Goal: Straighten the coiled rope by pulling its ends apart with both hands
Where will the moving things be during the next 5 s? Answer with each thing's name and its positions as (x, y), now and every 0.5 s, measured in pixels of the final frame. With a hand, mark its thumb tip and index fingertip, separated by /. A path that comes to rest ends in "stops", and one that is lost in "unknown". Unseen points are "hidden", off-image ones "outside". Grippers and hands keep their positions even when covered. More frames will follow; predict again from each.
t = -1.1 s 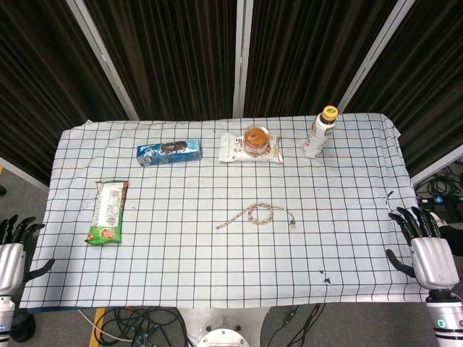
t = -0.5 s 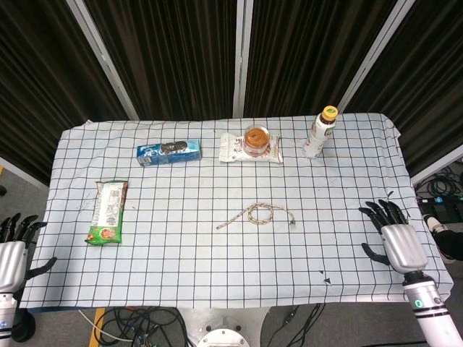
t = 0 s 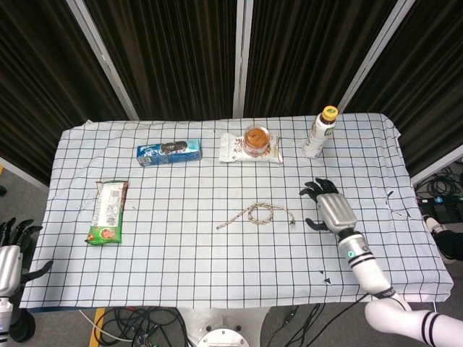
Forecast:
left robot hand: (52, 262)/(43, 228) (52, 261)/(43, 228) (51, 260)/(42, 228) (51, 260)/(41, 227) (51, 260)/(41, 226) (76, 245)/(74, 213) (144, 227)/(148, 205) (199, 225)/(204, 208) (221, 229)/(224, 214) (225, 228)/(228, 217) (227, 225)/(228, 219)
right robot hand: (306, 219)/(300, 194) (288, 215)/(284, 198) (286, 212)/(283, 204) (285, 211)/(284, 207) (286, 212)/(284, 208) (285, 210)/(283, 206) (283, 210)/(281, 207) (284, 211)/(283, 207) (286, 211)/(285, 207) stops

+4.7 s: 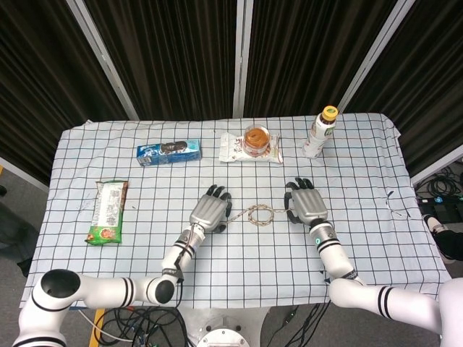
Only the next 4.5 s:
left robot hand: (226, 226)/(228, 218) (227, 224)/(229, 220) (228, 224)/(229, 220) (226, 223)/(228, 219) (209, 217)/(211, 213) (165, 210)/(166, 206) (151, 214)/(152, 210) (149, 215)/(149, 211) (151, 222)/(153, 207) (114, 212)/(111, 185)
right robot hand: (287, 211)/(286, 207) (289, 211)/(287, 207) (289, 211)/(287, 207) (291, 211)/(289, 207) (306, 208)/(305, 205) (341, 209)/(341, 206) (355, 210)/(354, 207) (355, 213)/(354, 210) (352, 217)/(351, 205) (368, 215)/(367, 194)

